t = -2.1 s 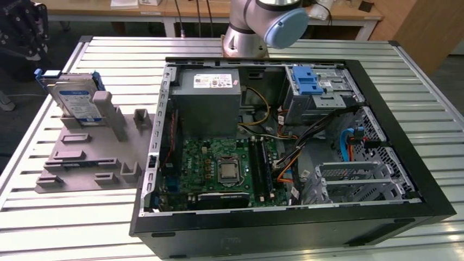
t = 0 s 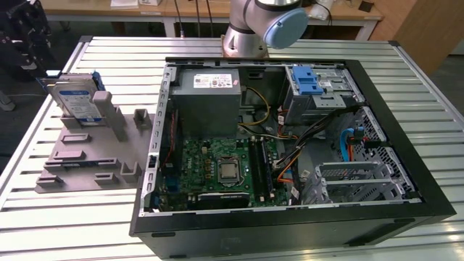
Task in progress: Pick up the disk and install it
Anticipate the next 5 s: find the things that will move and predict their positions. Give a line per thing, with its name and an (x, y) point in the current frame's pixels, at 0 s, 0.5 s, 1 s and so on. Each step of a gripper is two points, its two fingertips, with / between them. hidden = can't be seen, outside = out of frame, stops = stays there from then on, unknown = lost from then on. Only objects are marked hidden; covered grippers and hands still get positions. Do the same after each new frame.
gripper: (53, 63)/(44, 77) (54, 64)/(45, 78) (56, 65)/(46, 81) (57, 66)/(47, 81) (57, 67)/(47, 83) (58, 69)/(49, 85) (60, 72)/(51, 88) (61, 73)/(52, 89) (61, 75)/(53, 88) (62, 76)/(54, 89) (63, 78)/(56, 91)

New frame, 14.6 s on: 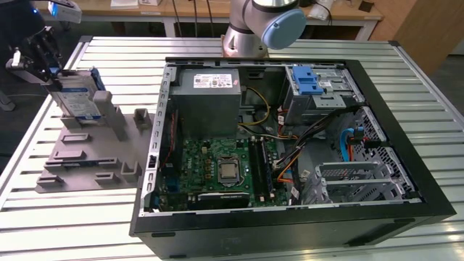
hard drive in blue caddy: (77, 95) (76, 94) (76, 92) (74, 91) (74, 90) (73, 88) (72, 87) (72, 87) (71, 85) stops
gripper: (63, 82)/(58, 91) (62, 81)/(57, 89) (61, 79)/(56, 88) (60, 78)/(55, 86) (59, 76)/(54, 85) (58, 75)/(53, 83) (58, 74)/(53, 82) (58, 74)/(53, 82) (57, 72)/(52, 81) stops

